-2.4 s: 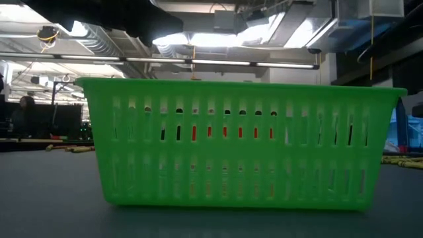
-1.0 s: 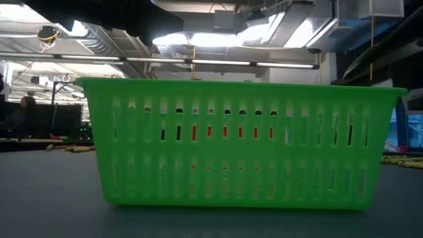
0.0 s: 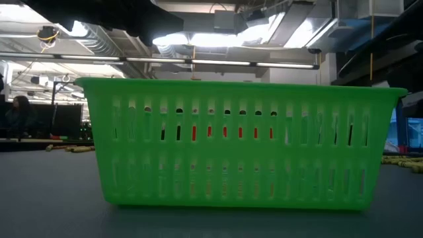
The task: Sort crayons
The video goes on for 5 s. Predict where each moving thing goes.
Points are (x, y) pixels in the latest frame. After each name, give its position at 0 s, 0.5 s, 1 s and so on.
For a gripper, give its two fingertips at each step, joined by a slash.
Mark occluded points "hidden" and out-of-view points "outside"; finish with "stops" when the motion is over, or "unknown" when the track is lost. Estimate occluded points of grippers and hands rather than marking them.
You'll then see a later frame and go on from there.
robot's right gripper: outside outside (330, 112)/(328, 112) (252, 88)/(251, 88) (235, 114)/(235, 114) (291, 75)/(284, 80) outside/(405, 100) outside outside outside outside

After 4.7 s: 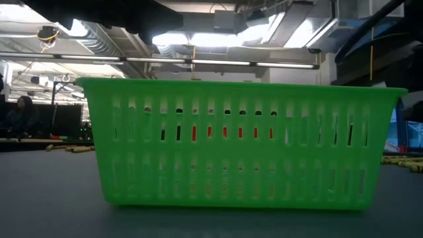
robot's left gripper: (184, 23)/(182, 18) (184, 23)/(182, 18) (184, 23)/(182, 18) (184, 22)/(182, 18) (184, 23)/(182, 18) (184, 27)/(183, 22) (157, 83)/(161, 82) (126, 118)/(135, 117) (111, 127)/(119, 129) (115, 137)/(124, 137) (106, 148)/(114, 149)
robot's right gripper: outside (392, 108)/(389, 109) (276, 77)/(275, 77) (227, 87)/(227, 87) (226, 98)/(226, 99) (276, 79)/(271, 81) (293, 81)/(289, 81) (280, 53)/(279, 53) (278, 42)/(278, 41) (277, 52)/(279, 49) (276, 59)/(278, 56)

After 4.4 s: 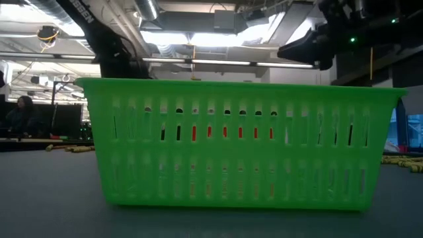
robot's left gripper: (116, 134)/(125, 134) (106, 148)/(115, 149) (106, 148)/(113, 149) (110, 149)/(112, 149) (115, 143)/(116, 143) (154, 105)/(154, 105) (201, 88)/(201, 88) (216, 104)/(217, 103) (193, 81)/(197, 79) (146, 97)/(153, 96) (115, 122)/(122, 122)
robot's right gripper: (277, 49)/(279, 46) (276, 59)/(278, 56) (277, 61)/(278, 58) stops

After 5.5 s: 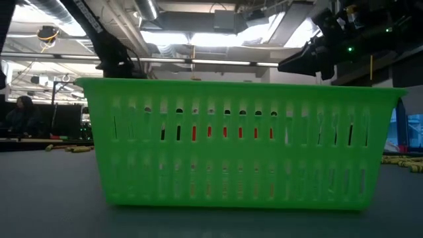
robot's left gripper: (110, 140)/(117, 140) (109, 148)/(115, 148) (112, 148)/(112, 148) (120, 140)/(120, 140) (164, 99)/(164, 99) (202, 83)/(202, 83) (234, 111)/(234, 111) (234, 116)/(235, 115) (192, 77)/(196, 76) (130, 89)/(137, 92) (97, 120)/(105, 123)

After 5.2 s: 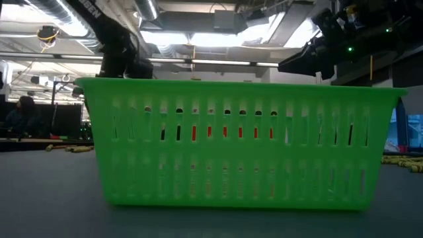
green plastic basket: (239, 143) (239, 143) (239, 143) (239, 143) (247, 143) stops
orange crayon: (63, 147) (63, 147) (63, 147) (63, 147) (62, 148) hidden hidden hidden (199, 74) hidden hidden
robot's left gripper: (96, 127)/(105, 130) (88, 137)/(98, 139) (89, 142)/(98, 145) (89, 146)/(98, 150) (96, 149)/(99, 150) (96, 149)/(96, 149) (113, 125)/(114, 125) (175, 87)/(176, 87) (223, 74)/(223, 74) (240, 91)/(242, 89) (217, 80)/(221, 78)

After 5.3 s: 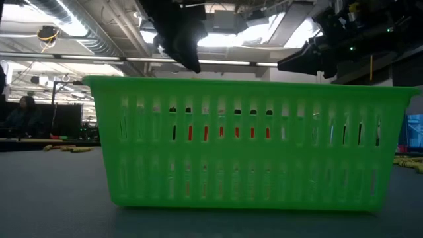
robot's left gripper: (193, 69)/(199, 71) (185, 98)/(191, 99) (184, 142)/(190, 142) (187, 145)/(193, 145) (187, 154)/(193, 154) (181, 143)/(187, 143) (176, 152)/(182, 152) (179, 152)/(180, 152) (185, 120)/(186, 120) (216, 97)/(216, 96) (216, 105)/(217, 104)

